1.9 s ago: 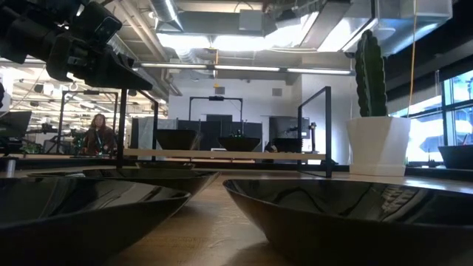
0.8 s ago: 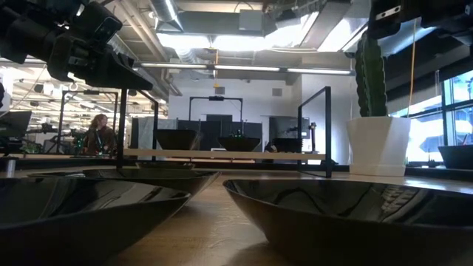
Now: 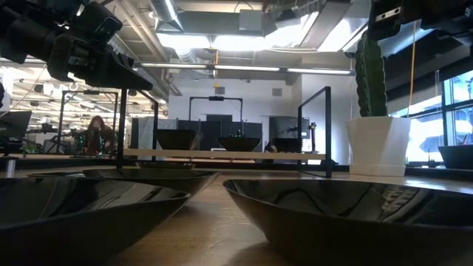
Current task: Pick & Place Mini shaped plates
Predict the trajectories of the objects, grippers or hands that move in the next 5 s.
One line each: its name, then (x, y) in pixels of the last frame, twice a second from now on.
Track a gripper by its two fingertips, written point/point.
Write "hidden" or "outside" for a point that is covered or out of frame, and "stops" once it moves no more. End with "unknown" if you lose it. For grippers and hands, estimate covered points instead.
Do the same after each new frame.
robot's left gripper: (152, 87)/(152, 87) (152, 83)/(152, 83) (151, 75)/(151, 75) (109, 73)/(109, 73) outside outside outside outside outside (147, 38)/(146, 38) (194, 74)/(194, 74)

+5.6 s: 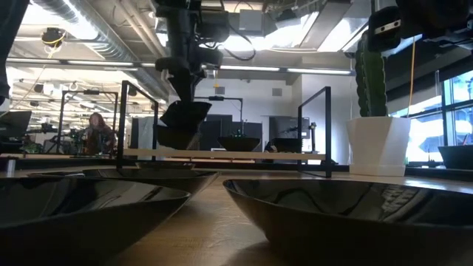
black square mini plate: (186, 116) (186, 110) (174, 112) (177, 115) (174, 124) (171, 137) stops
robot's left gripper: (188, 111)/(188, 111) (189, 105)/(189, 105) (179, 108)/(178, 108) (181, 111)/(181, 111) (178, 118)/(177, 118) (176, 118)/(173, 118) (176, 83)/(174, 83) outside outside outside outside
robot's right gripper: outside outside outside outside outside outside outside outside outside (379, 11)/(378, 12) (377, 19)/(376, 19)

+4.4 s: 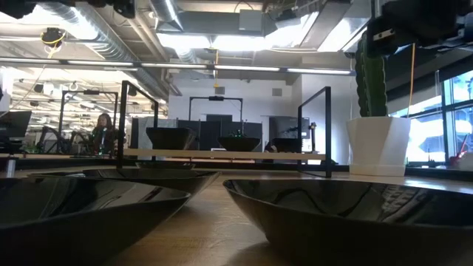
robot's right gripper: (386, 5)/(384, 6) (377, 18)/(376, 19) (377, 19)/(376, 20) (377, 19)/(376, 20) (377, 19)/(376, 20) (377, 20)/(376, 21) (377, 20)/(376, 21) (378, 38)/(376, 38) (378, 42)/(376, 43) stops

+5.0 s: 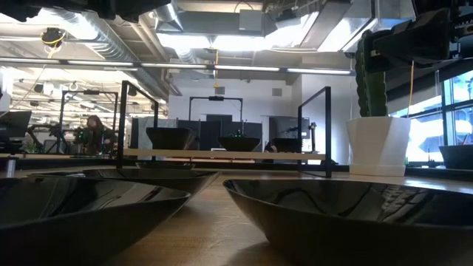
robot's left gripper: outside outside (169, 7)/(169, 7) (169, 7)/(169, 7) (169, 7)/(169, 7) (169, 7)/(169, 7) (169, 7)/(169, 7) (169, 7)/(169, 7) (169, 7)/(169, 7) (169, 7)/(169, 7) (168, 13)/(168, 13)
robot's right gripper: (377, 42)/(375, 42) (375, 21)/(373, 22) (440, 80)/(438, 81) outside outside outside outside outside (344, 86)/(343, 87) (270, 58)/(270, 57) (284, 107)/(283, 107)

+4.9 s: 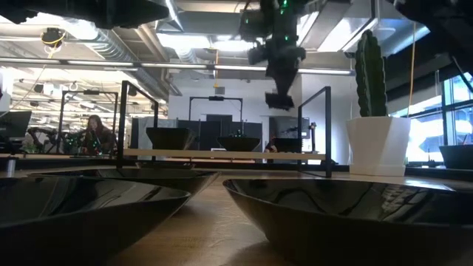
black rectangular mini plate: (279, 101) (281, 113) (283, 125) (285, 137) (287, 143) stops
robot's left gripper: (168, 13)/(168, 13) (168, 14)/(168, 14) (168, 13)/(168, 13) (168, 13)/(168, 13) (168, 13)/(168, 13) (168, 14)/(168, 14) (168, 14)/(168, 14) (168, 14)/(168, 14) (168, 14)/(168, 14) (168, 15)/(168, 15) (163, 35)/(162, 35)
robot's right gripper: (281, 101)/(281, 101) (290, 124)/(289, 124) (285, 130)/(285, 130) (285, 130)/(284, 130) (289, 128)/(288, 128) (268, 45)/(267, 47) outside/(339, 2) (392, 92)/(388, 95) (331, 120)/(329, 121) (296, 74)/(294, 76) (311, 21)/(309, 21)

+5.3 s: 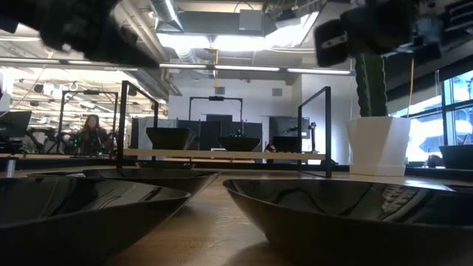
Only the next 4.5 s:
black round mini plate: (166, 170) (166, 170) (166, 170) (166, 170) (166, 170) (168, 158) (191, 102) (229, 57) (242, 109) (239, 136)
robot's left gripper: (158, 64)/(158, 64) (137, 125)/(133, 126) (149, 141)/(131, 149) (148, 160)/(129, 167) (149, 171)/(134, 177) (143, 174)/(143, 174) (178, 97)/(178, 97) (238, 29)/(238, 29) (243, 116)/(243, 116) (241, 130)/(241, 130)
robot's right gripper: (341, 16)/(341, 16) (369, 18)/(367, 19) (373, 26)/(371, 27) (378, 22)/(375, 23) (378, 23)/(376, 24) (378, 25)/(376, 26) (379, 26)/(376, 27) (379, 26)/(377, 27) (381, 34)/(378, 36) (382, 34)/(380, 35)

